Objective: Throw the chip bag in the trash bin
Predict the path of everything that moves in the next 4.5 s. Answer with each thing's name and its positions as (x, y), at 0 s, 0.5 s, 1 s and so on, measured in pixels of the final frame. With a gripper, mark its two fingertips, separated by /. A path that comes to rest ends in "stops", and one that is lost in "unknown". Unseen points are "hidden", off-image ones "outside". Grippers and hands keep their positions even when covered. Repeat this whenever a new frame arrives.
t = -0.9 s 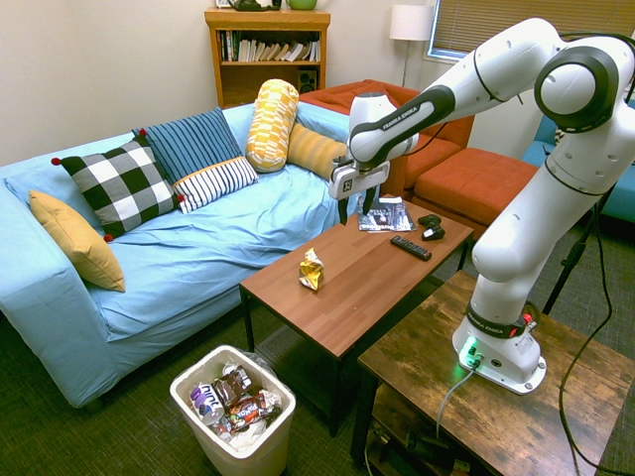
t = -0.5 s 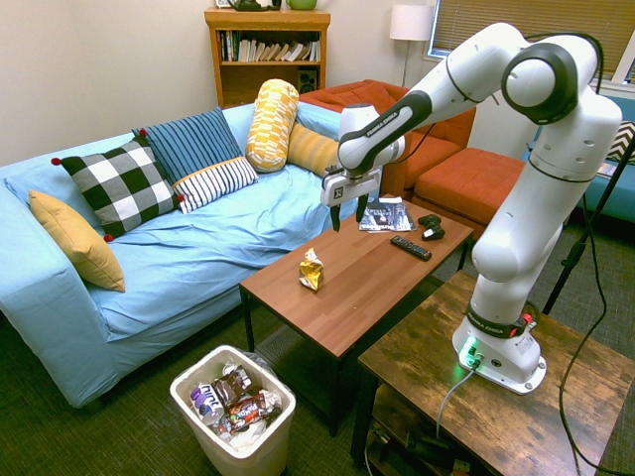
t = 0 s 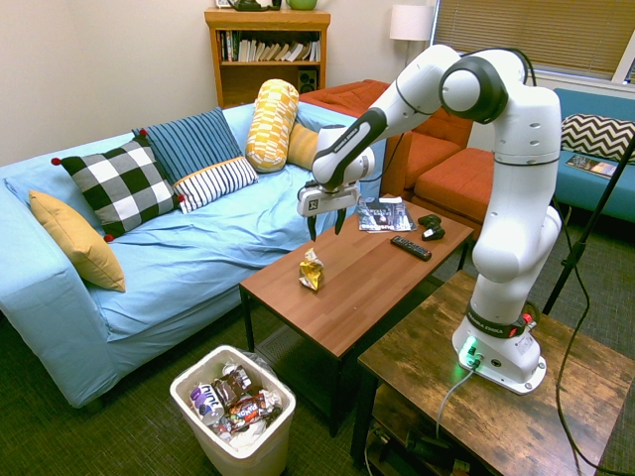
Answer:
crumpled yellow chip bag: (312, 270) (312, 270) (312, 269) (312, 269) (315, 270) (296, 262) (257, 291) (236, 343) (230, 368) (224, 370)
robot gripper: (314, 241)/(336, 234) (299, 255)/(322, 248) (299, 261)/(321, 255) (300, 266)/(321, 262) (307, 263)/(320, 260) (293, 253)/(298, 250) (252, 281)/(257, 278) (226, 333)/(232, 329) (220, 354)/(227, 349) (219, 354)/(229, 343)

